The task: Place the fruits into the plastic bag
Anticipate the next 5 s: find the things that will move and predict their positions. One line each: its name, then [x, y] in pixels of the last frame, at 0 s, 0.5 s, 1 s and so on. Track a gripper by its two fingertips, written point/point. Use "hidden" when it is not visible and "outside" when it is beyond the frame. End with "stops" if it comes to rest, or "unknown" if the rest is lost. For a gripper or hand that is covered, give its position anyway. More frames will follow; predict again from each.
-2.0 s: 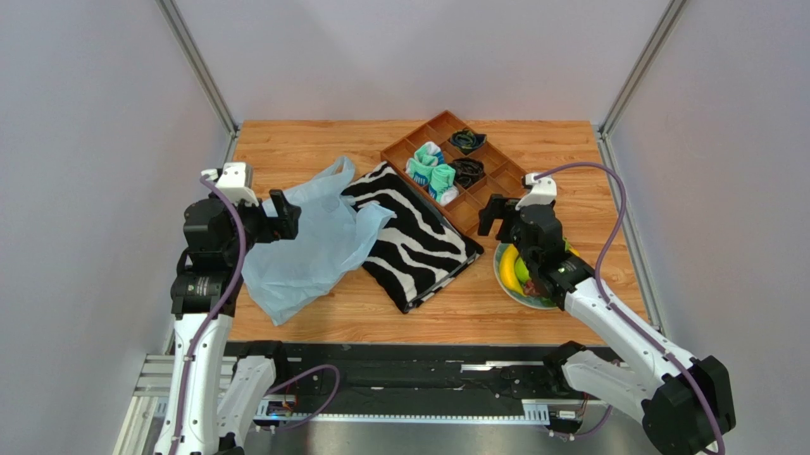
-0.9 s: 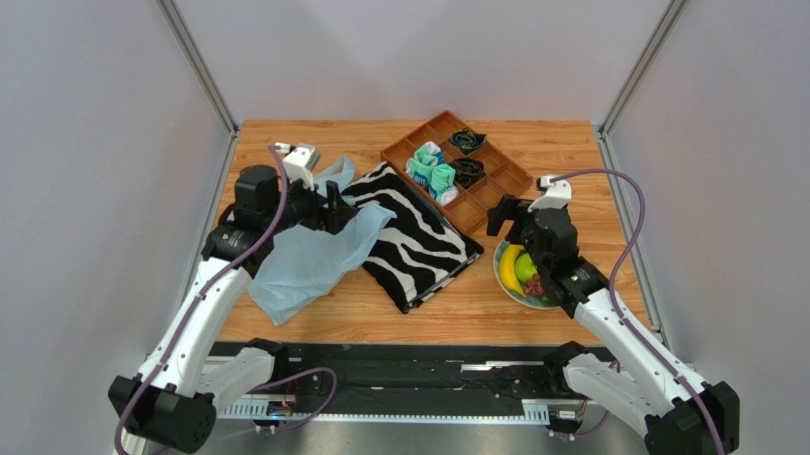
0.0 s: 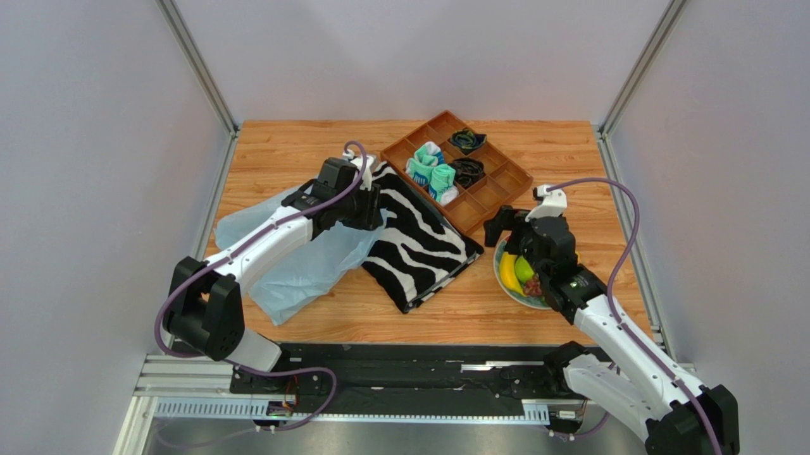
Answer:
light blue plastic bag: [299, 249] [316, 240] [302, 251] [310, 253] [312, 260] [318, 253] [350, 214] [357, 227] [362, 235] [358, 247] [358, 248]
robot's left gripper: [370, 219]/[381, 221] [359, 216]/[359, 216] [351, 251]/[351, 251] [352, 256]/[352, 256] [354, 259]/[354, 259] [349, 249]/[365, 273] [312, 204]/[345, 224] [342, 223]/[371, 235] [362, 236]/[371, 241] [353, 238]/[353, 238] [345, 238]/[345, 238]
robot's right gripper: [485, 223]/[519, 226] [467, 222]/[496, 223] [390, 213]/[412, 214] [348, 237]/[366, 241] [330, 255]/[345, 258] [331, 246]/[331, 246] [349, 215]/[349, 215] [357, 225]/[357, 225] [358, 225]/[358, 225] [376, 212]/[396, 201] [376, 233]/[398, 225]

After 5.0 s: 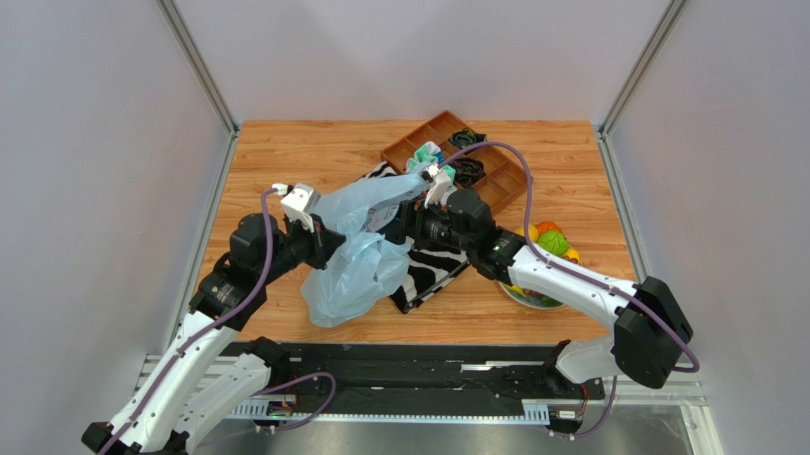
light blue plastic bag: [358, 248] [336, 239] [332, 245] [328, 255] stops
robot's left gripper: [344, 237]/[344, 237] [309, 219]/[309, 219] [306, 224]/[306, 224] [299, 226]/[299, 226] [301, 227]/[301, 227] stops
robot's right gripper: [373, 236]/[395, 228] [378, 244]/[402, 238] [393, 238]/[420, 227] [480, 212]/[519, 211] [543, 223]/[578, 238] [543, 231]/[577, 248] [544, 230]/[575, 247] [545, 230]/[574, 246] [545, 231]/[572, 246] [545, 232]/[569, 245] [552, 230]/[575, 242]

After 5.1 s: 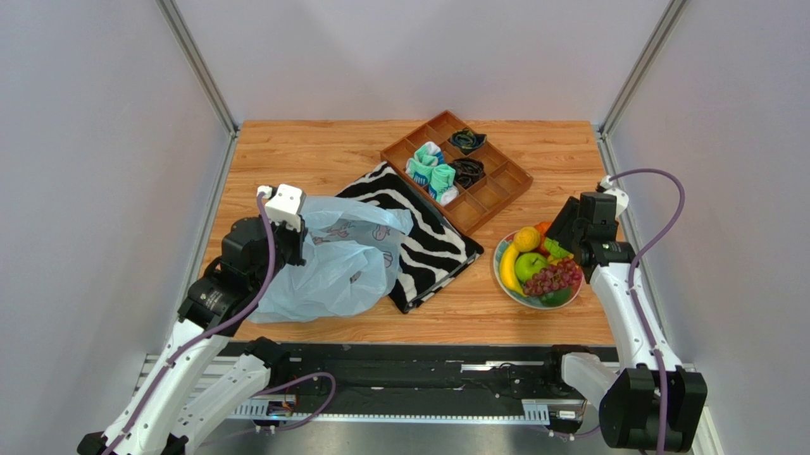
bumpy green fruit: [559, 244] [498, 220] [419, 252] [397, 255] hidden hidden hidden hidden hidden hidden hidden
robot's right gripper: [554, 230]/[576, 242] [489, 208]/[513, 213] [404, 246]/[426, 244] [359, 242]/[378, 240] [325, 273]/[343, 267] [320, 278]/[344, 269] [336, 260]/[360, 252] [379, 236]/[405, 229] [430, 219]/[459, 216] [497, 224]/[530, 227] [513, 227]/[545, 231]

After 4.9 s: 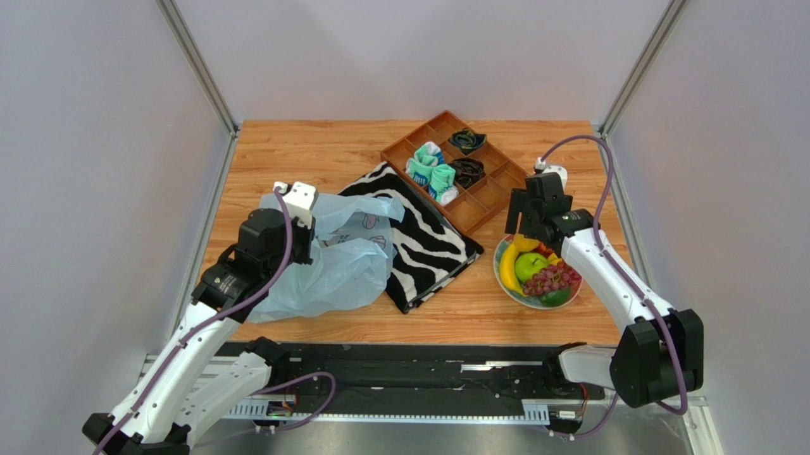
yellow lemon: [528, 239] [528, 239] [528, 239] hidden hidden [409, 253] [382, 241] [364, 241] hidden hidden hidden
robot's right gripper: [514, 226]/[546, 230] [512, 232]/[543, 236] [510, 235]/[541, 239] [514, 236]/[537, 239] [495, 224]/[517, 226] [404, 250]/[421, 247] [373, 236]/[389, 233] [343, 262]/[357, 258] [335, 279]/[349, 273] [329, 285]/[349, 276] [352, 254]/[374, 246]

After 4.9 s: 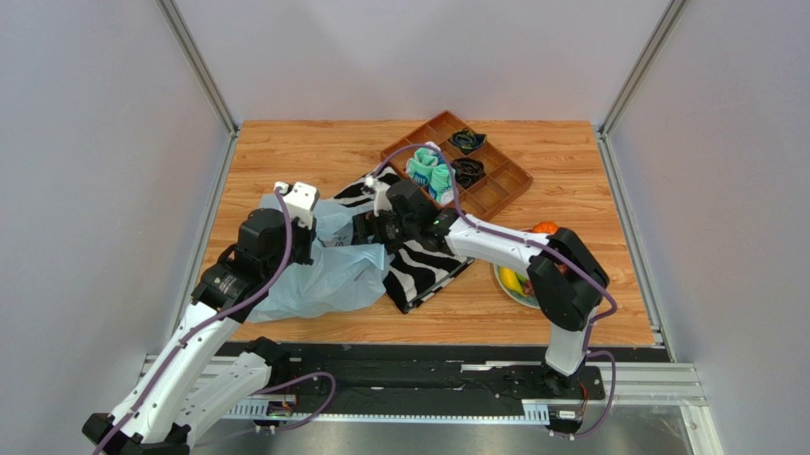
light blue plastic bag: [320, 258] [324, 257] [324, 257] [320, 250] [318, 241] [319, 243] [322, 242] stops
robot's left gripper: [314, 233]/[314, 233] [314, 233]/[314, 233] [314, 233]/[314, 233] [303, 229]/[303, 229] [267, 226]/[267, 226] [280, 239]/[280, 239] [274, 241]/[274, 241] [278, 241]/[278, 241] [283, 241]/[283, 241] stops
robot's right gripper: [347, 259]/[368, 251] [375, 268]/[398, 262] [376, 267]/[391, 264] [361, 238]/[361, 238] [336, 212]/[336, 212] [334, 222]/[339, 219] [351, 223]/[374, 212] [440, 183]/[470, 178] [523, 216]/[550, 219] [537, 228]/[555, 229] [544, 231]/[556, 231]

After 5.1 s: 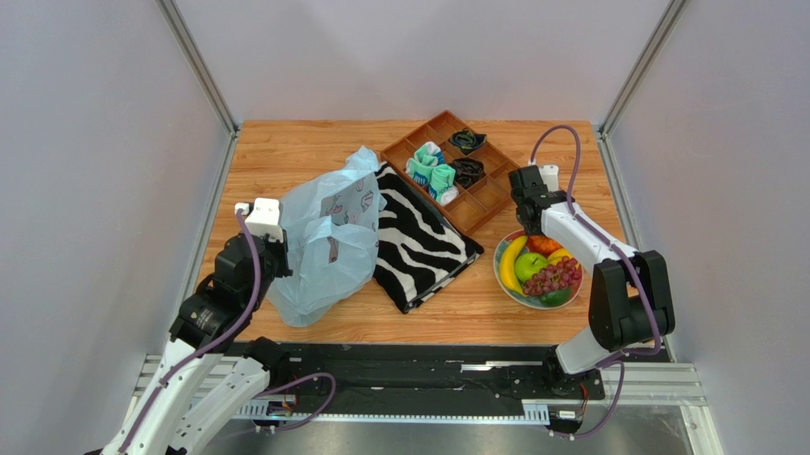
small orange pumpkin: [544, 239] [544, 239] [544, 239] [547, 214] [445, 200] [379, 207] [342, 215] hidden hidden [349, 257] hidden
robot's right gripper: [545, 230]/[555, 231] [549, 233]/[553, 233] [551, 233]/[551, 233] [553, 212]/[553, 212] [461, 192]/[461, 192] [391, 187]/[391, 187] [348, 210]/[348, 210] [342, 244]/[342, 244] [334, 253]/[342, 249] [335, 251]/[343, 246] [373, 211]/[383, 206]

